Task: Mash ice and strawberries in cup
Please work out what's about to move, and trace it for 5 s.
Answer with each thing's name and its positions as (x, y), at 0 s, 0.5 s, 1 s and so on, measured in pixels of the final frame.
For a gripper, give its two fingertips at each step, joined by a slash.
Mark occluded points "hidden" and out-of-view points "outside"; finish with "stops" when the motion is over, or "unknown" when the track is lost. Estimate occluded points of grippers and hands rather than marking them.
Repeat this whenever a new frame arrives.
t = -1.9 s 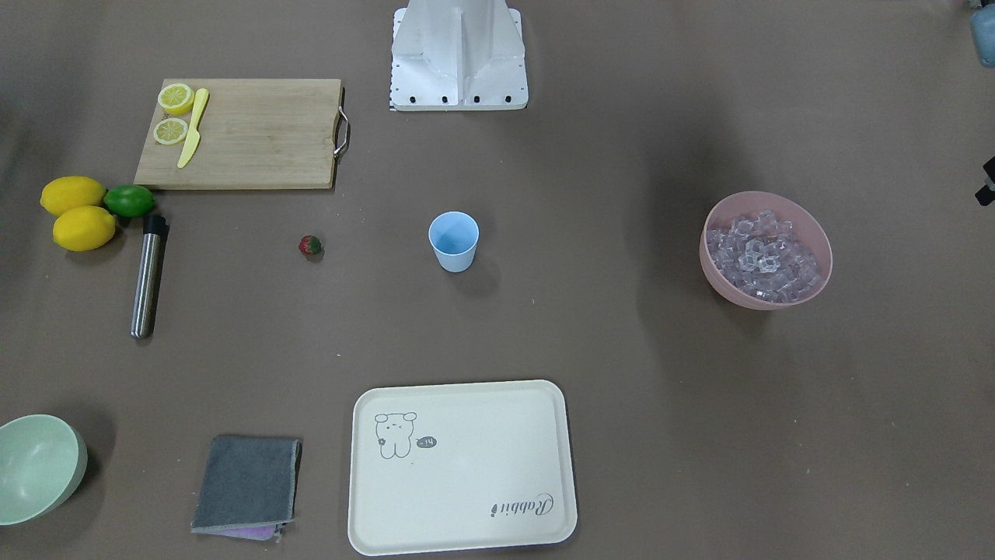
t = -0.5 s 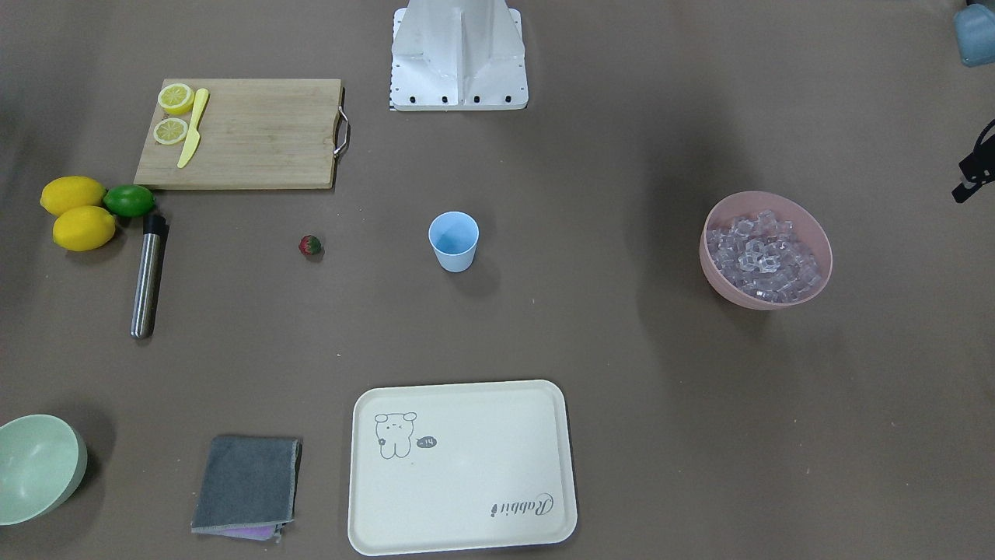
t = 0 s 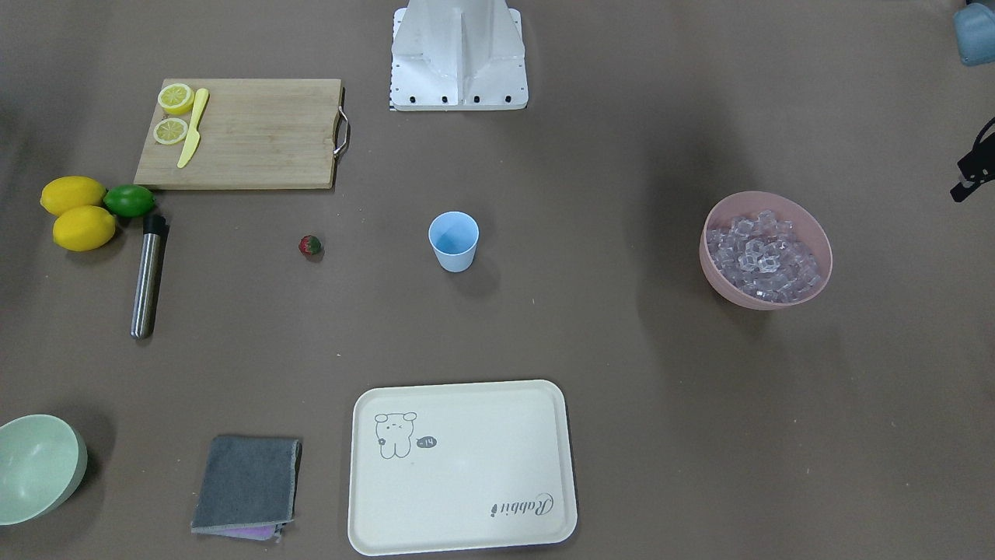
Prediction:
robot's left gripper: outside/(957, 199) outside/(950, 198) outside/(942, 193) outside/(939, 189) (990, 200)/(933, 191) (986, 201)/(928, 195) (927, 206)/(869, 198) (854, 221)/(796, 206) (806, 225)/(752, 210) (775, 221)/(729, 209) (768, 227)/(729, 216)

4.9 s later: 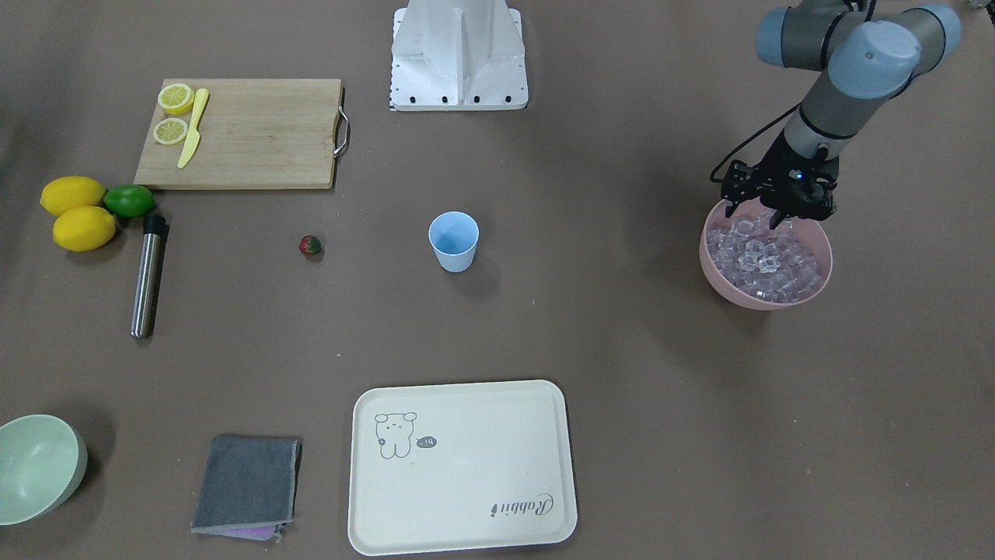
clear ice cube: (746, 227) (746, 227) (748, 225) (750, 221) (753, 218) (686, 211) (580, 202) (490, 197) (474, 212) (462, 222) hidden
robot's left gripper: (770, 226)/(729, 215) (766, 230)/(730, 221) (762, 234)/(729, 225) (750, 232)/(738, 229) (759, 222)/(746, 219) (694, 215)/(681, 212) (555, 201)/(542, 199) (493, 201)/(480, 199) (471, 216)/(458, 214) (475, 225)/(453, 221) (563, 236)/(508, 227)

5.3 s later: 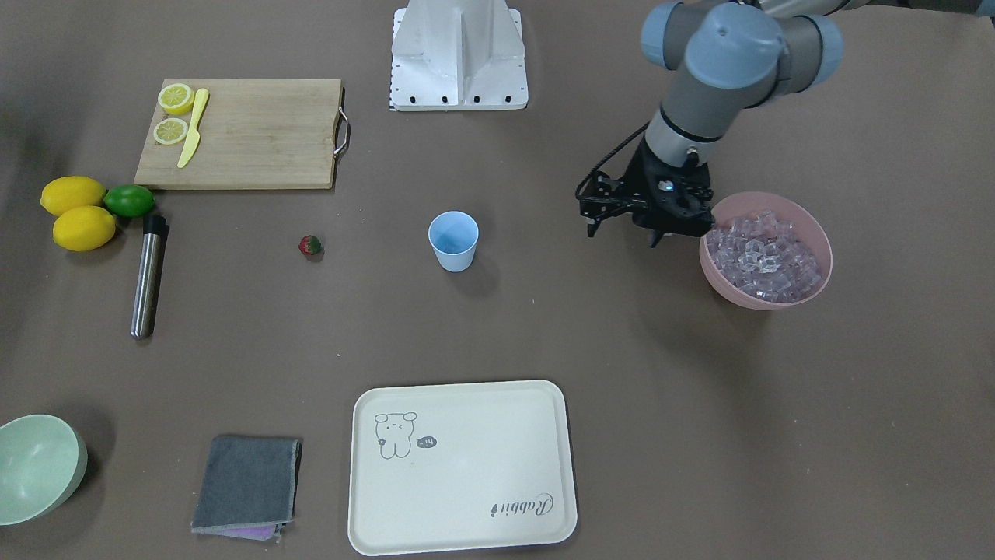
robot's left gripper: (645, 243)/(589, 234) (765, 227)/(713, 230) (793, 219)/(743, 220) (795, 224)/(746, 223) (796, 240)/(744, 232) (763, 254)/(713, 243) (762, 254)/(714, 242) (768, 240)/(727, 250) (764, 237)/(741, 264) (750, 234)/(738, 267) (740, 227)/(731, 262)

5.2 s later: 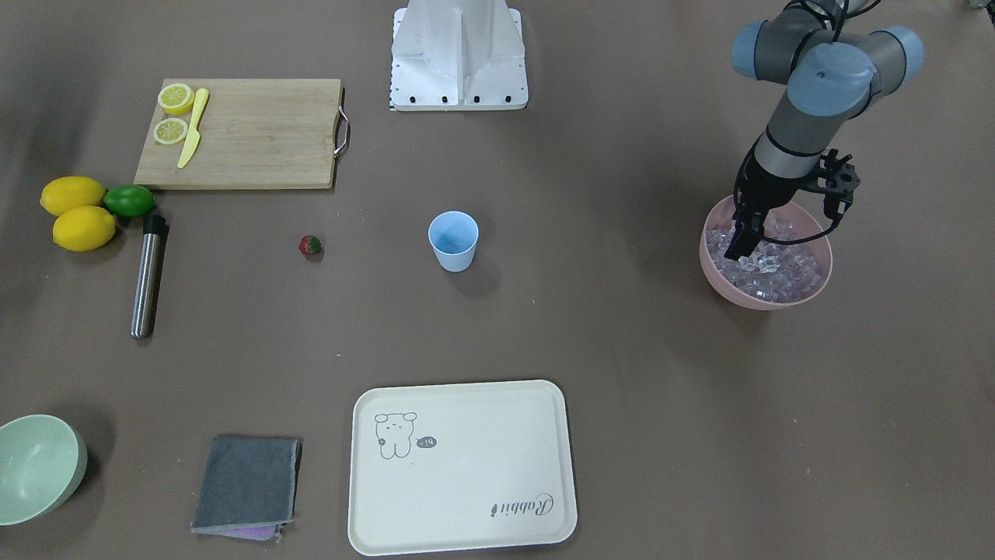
clear ice cube: (732, 244) (728, 243) (725, 240) (726, 227) (692, 224) (643, 226) (571, 228) (500, 230) (454, 232) hidden hidden
robot's left gripper: (739, 223)/(731, 258) (733, 218)/(726, 249) (729, 224)/(724, 246) (727, 214)/(723, 227) (726, 212)/(721, 226) (644, 213)/(636, 227) (544, 209)/(533, 221) (481, 225)/(468, 235) (467, 225)/(453, 235) (481, 219)/(448, 243) (587, 233)/(556, 260)

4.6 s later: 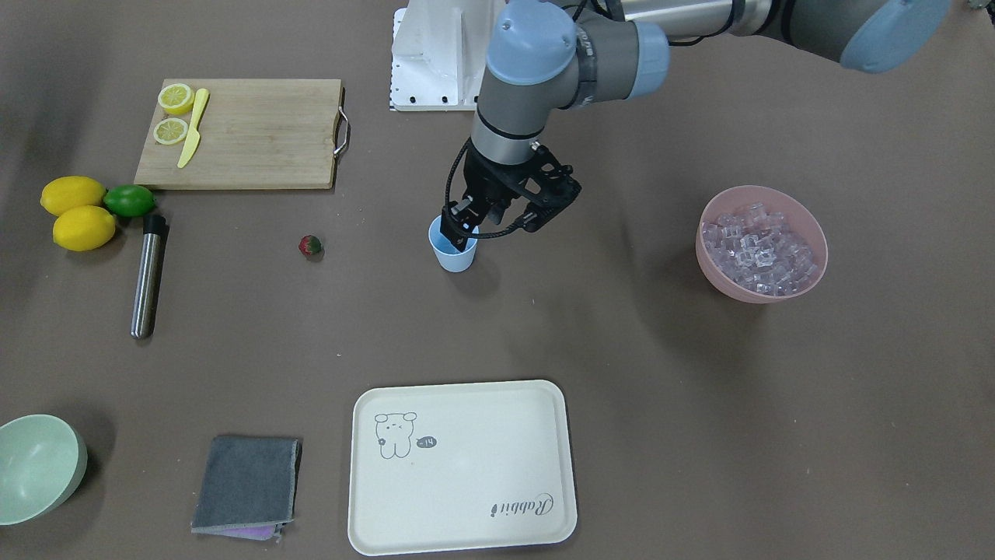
clear ice cube: (712, 232) (712, 232) (712, 232) (712, 233) (713, 234) (714, 236) (710, 238) (709, 233) (710, 226) (711, 219) (630, 226)
robot's left gripper: (496, 224)/(462, 248) (626, 233)/(595, 259) (718, 224)/(684, 242) (760, 226)/(727, 242) (746, 226)/(717, 245) (732, 222)/(703, 241) (730, 222)/(703, 241) (724, 224)/(699, 241) (713, 227)/(704, 233) (718, 216)/(709, 222) (660, 225)/(650, 231)

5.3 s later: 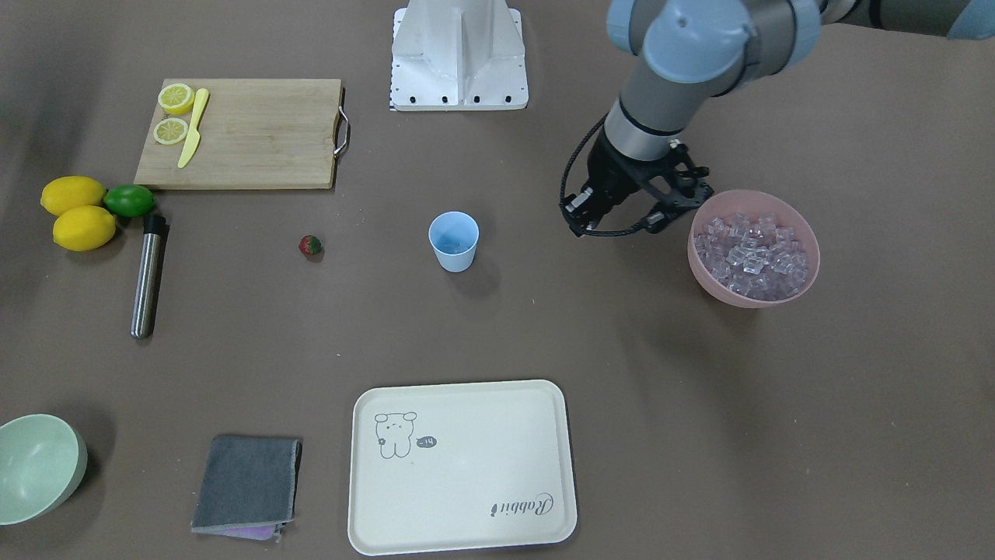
clear ice cube: (578, 230) (505, 231) (480, 236) (461, 241) (459, 246) stops
robot's left gripper: (590, 226)/(580, 233) (510, 229)/(498, 234) (475, 230)/(464, 235) (468, 221)/(446, 229) (498, 215)/(447, 233) (609, 217)/(555, 229) (707, 234)/(649, 242) (764, 230)/(704, 236) stops
robot's right gripper: outside outside outside outside outside (132, 193)/(78, 216) (298, 206)/(247, 225) (331, 220)/(284, 236) (331, 236)/(290, 248) (325, 244)/(293, 253) (322, 246)/(299, 252)

